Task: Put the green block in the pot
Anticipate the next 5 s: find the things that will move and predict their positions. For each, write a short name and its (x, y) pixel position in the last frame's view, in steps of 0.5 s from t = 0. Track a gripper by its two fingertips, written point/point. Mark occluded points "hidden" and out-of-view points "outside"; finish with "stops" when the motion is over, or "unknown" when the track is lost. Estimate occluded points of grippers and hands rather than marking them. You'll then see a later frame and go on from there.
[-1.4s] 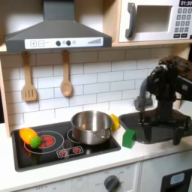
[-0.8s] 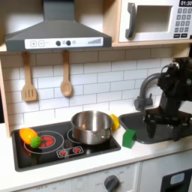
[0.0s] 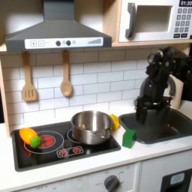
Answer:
gripper: (141, 122)/(156, 120) (137, 122)/(153, 120) (137, 122)/(153, 120) (137, 122)/(153, 120) (134, 122)/(150, 120) (128, 116)/(144, 113) (128, 97)/(144, 94) (129, 77)/(145, 75) (126, 62)/(143, 60) (125, 51)/(142, 49) (125, 44)/(142, 41)

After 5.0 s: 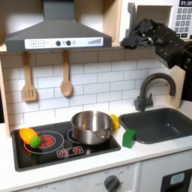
gripper: (125, 44)/(142, 41) (119, 38)/(136, 36) (120, 36)/(136, 33) (125, 37)/(133, 35) (128, 36)/(130, 36) (128, 36)/(130, 35) (122, 36)/(134, 34) (119, 37)/(135, 34) (119, 41)/(135, 38) (122, 46)/(138, 44) (122, 57)/(138, 55)

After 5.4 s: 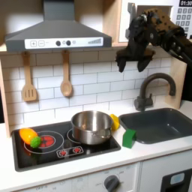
gripper: (120, 68)/(136, 67) (121, 80)/(137, 79) (118, 86)/(135, 85) (112, 89)/(129, 89) (116, 98)/(134, 99) (126, 104)/(144, 106) (126, 116)/(145, 119) (129, 121)/(148, 125) (132, 119)/(151, 122) (132, 119)/(151, 122) (130, 125)/(149, 127)

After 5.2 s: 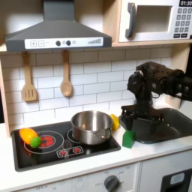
green block: (129, 139) (129, 139) (129, 139) (129, 139) (129, 139) (130, 139) (131, 140) (133, 141) (132, 140) (132, 131) (132, 121)
gripper: (131, 128)/(149, 131) (133, 130)/(151, 133) (129, 132)/(147, 135) (125, 133)/(142, 136) (122, 134)/(139, 136) (122, 136)/(139, 139) (125, 141)/(141, 143) (127, 142)/(137, 144) (127, 142)/(135, 143) (126, 131)/(134, 131) (124, 122)/(132, 122)

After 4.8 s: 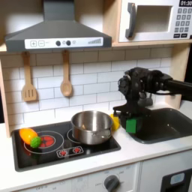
green block: (131, 125) (132, 115) (130, 109) (112, 108) (101, 109) (102, 114) (99, 121) (94, 127) stops
gripper: (125, 126)/(134, 126) (125, 116)/(134, 117) (120, 111)/(128, 111) (100, 110)/(107, 109) (91, 109)/(98, 108) (93, 119)/(100, 118) (92, 123)/(99, 122) (84, 123)/(97, 121) (84, 122)/(97, 120) (84, 113)/(98, 111) (92, 105)/(106, 103)

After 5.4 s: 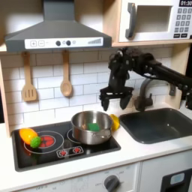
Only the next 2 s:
gripper: (105, 108)/(119, 106) (116, 115)/(131, 114) (120, 125)/(135, 124) (125, 133)/(141, 131) (129, 135)/(144, 132)

